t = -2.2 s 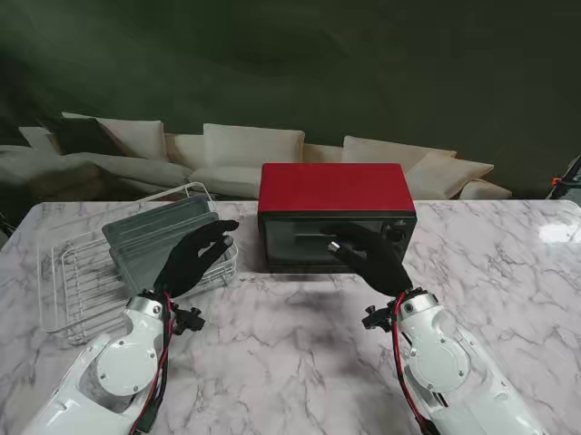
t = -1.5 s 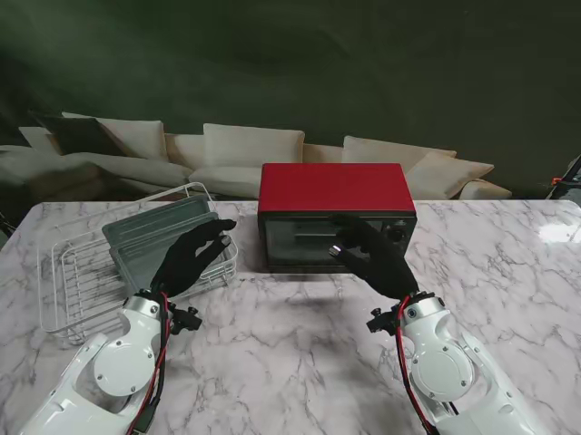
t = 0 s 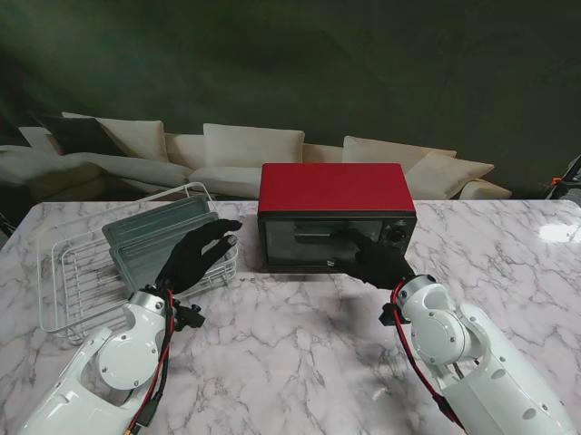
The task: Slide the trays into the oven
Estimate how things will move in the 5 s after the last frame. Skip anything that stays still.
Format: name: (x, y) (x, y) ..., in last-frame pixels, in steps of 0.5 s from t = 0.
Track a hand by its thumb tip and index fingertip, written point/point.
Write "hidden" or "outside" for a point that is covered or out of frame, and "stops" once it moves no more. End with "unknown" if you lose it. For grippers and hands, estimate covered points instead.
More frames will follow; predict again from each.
glass oven door: (323, 243) (323, 243) (323, 260) (323, 277) (322, 297) stops
left robot hand: (236, 238)/(242, 224) (235, 238)/(241, 224) (234, 237)/(240, 223) (232, 237)/(239, 223) (231, 237)/(237, 222) (229, 236)/(235, 221) (226, 236)/(231, 221) (195, 228)/(200, 213) (166, 230)/(167, 213) (159, 246)/(155, 225) (163, 254)/(157, 228)
right robot hand: (328, 263)/(330, 235) (325, 257)/(329, 229) (325, 282)/(329, 262) (324, 307)/(329, 297) (325, 316)/(330, 311) (334, 282)/(338, 269) (338, 258)/(341, 241) (338, 257)/(340, 240) (337, 257)/(340, 240) (336, 257)/(337, 241) (335, 257)/(333, 243)

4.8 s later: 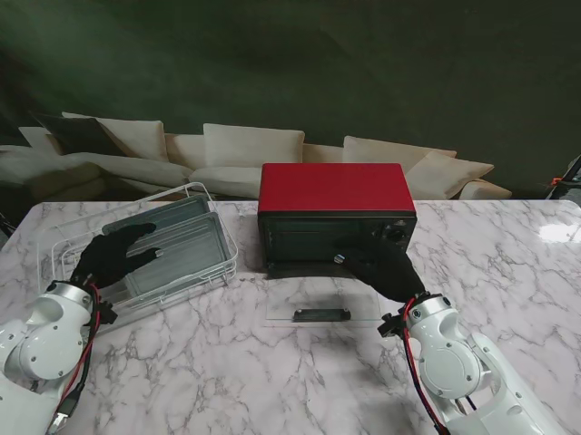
ribbed metal baking tray: (172, 255) (173, 256) (174, 257) (176, 261) (169, 260) (157, 254) (149, 235) (204, 217) (267, 222) (282, 228) (286, 233)
left robot hand: (162, 251)/(156, 227) (162, 257)/(158, 232) (161, 262)/(160, 237) (157, 261)/(155, 245) (149, 256)/(146, 243) (137, 248)/(135, 234) (123, 232)/(121, 218) (173, 210)/(169, 196) (237, 212)/(233, 197) (257, 214)/(253, 199) (262, 218)/(258, 202)
right robot hand: (335, 257)/(334, 242) (334, 258)/(332, 244) (333, 258)/(332, 245) (333, 258)/(331, 245) (334, 258)/(332, 244) (335, 257)/(333, 244) (339, 256)/(341, 241) (342, 255)/(347, 212) (334, 255)/(338, 202) (325, 252)/(331, 203) (324, 248)/(332, 209)

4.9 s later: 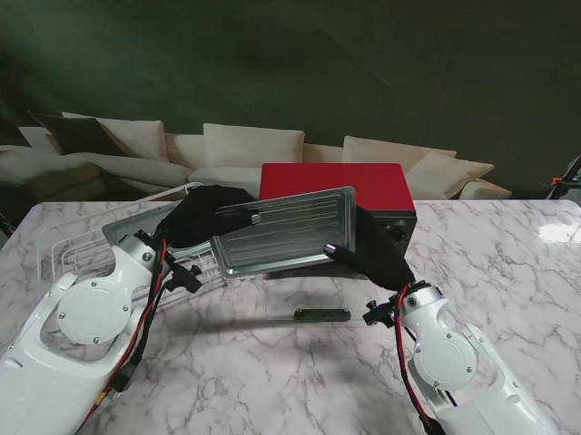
ribbed metal baking tray: (285, 232) (291, 236) (296, 242) (298, 246) (304, 252) (314, 256) (323, 268) (326, 277) (324, 282) (319, 285) (319, 282)
left robot hand: (261, 218)/(257, 202) (267, 218)/(266, 204) (275, 222)/(275, 207) (280, 222)/(278, 206) (287, 217)/(290, 200) (272, 205)/(277, 180) (249, 200)/(253, 179) (235, 204)/(240, 188) (228, 205)/(233, 193) (229, 201)/(234, 190) (230, 200)/(235, 189)
right robot hand: (325, 247)/(332, 207) (317, 249)/(329, 220) (321, 250)/(330, 229) (323, 252)/(332, 235) (329, 256)/(338, 242) (339, 262)/(347, 249) (346, 272)/(353, 261) (348, 281)/(354, 273) (346, 285)/(351, 279) (341, 289)/(346, 284) (340, 285)/(345, 281)

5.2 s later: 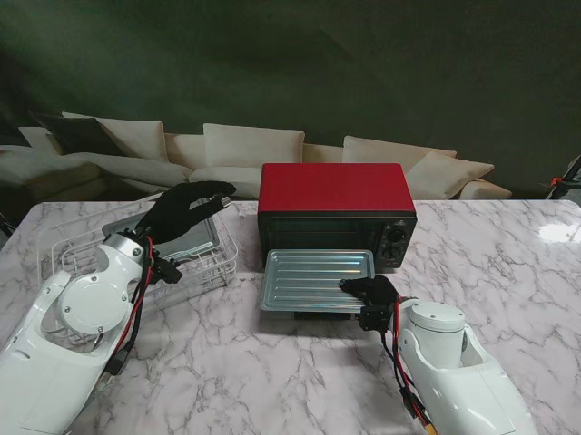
ribbed metal baking tray: (319, 280) (320, 277) (318, 274) (319, 270) (320, 263) (319, 259) (319, 260) (320, 263) (321, 267) (321, 264) (320, 255)
right robot hand: (340, 284)/(345, 280) (341, 281)/(346, 277) (339, 277)/(345, 273) (341, 273)/(346, 269) (342, 266)/(348, 263) (340, 262)/(346, 259) (341, 262)/(347, 259) (343, 264)/(348, 261) (344, 268)/(350, 265) (344, 264)/(349, 262) (342, 256)/(349, 254)

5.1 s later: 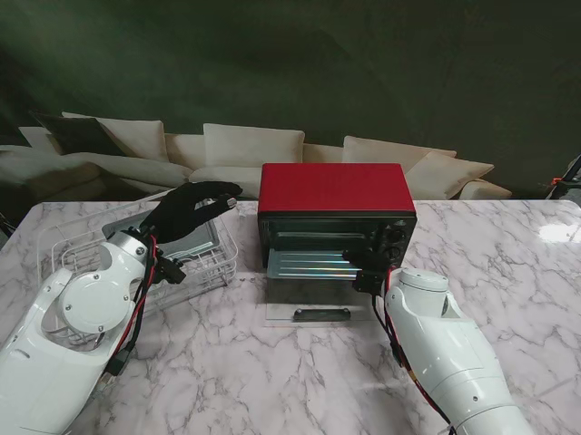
right robot hand: (342, 254)/(349, 253) (343, 250)/(348, 252) (348, 236)/(350, 253) (362, 234)/(357, 254) (375, 235)/(363, 256) (376, 241)/(365, 259) (376, 248)/(368, 261) (383, 253)/(376, 266) (397, 256)/(389, 271) (423, 248)/(413, 257) (407, 253)/(403, 241)

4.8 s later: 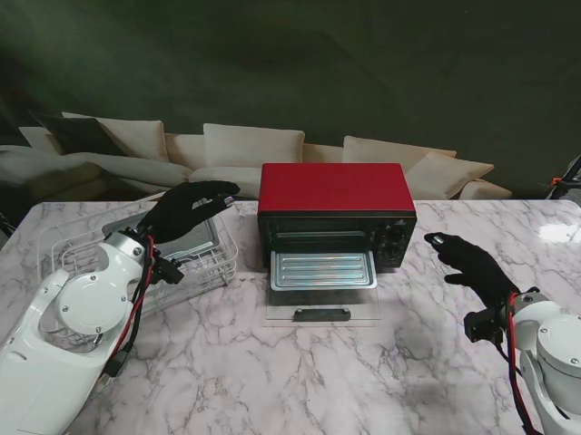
ribbed metal baking tray: (322, 259) (322, 259) (322, 259) (322, 259) (322, 257) (321, 253) (320, 246) (320, 232) (320, 225) stops
left robot hand: (233, 200)/(240, 188) (232, 204)/(240, 192) (232, 205)/(239, 194) (230, 207)/(237, 195) (229, 208)/(237, 196) stops
right robot hand: (434, 238)/(424, 237) (364, 277)/(368, 248) (315, 310)/(313, 281) (301, 323)/(301, 298) (297, 320)/(299, 297) (295, 314)/(299, 292) (295, 304)/(300, 282) (298, 285)/(303, 264) (300, 275)/(306, 254) (302, 274)/(307, 253) (300, 280)/(304, 257)

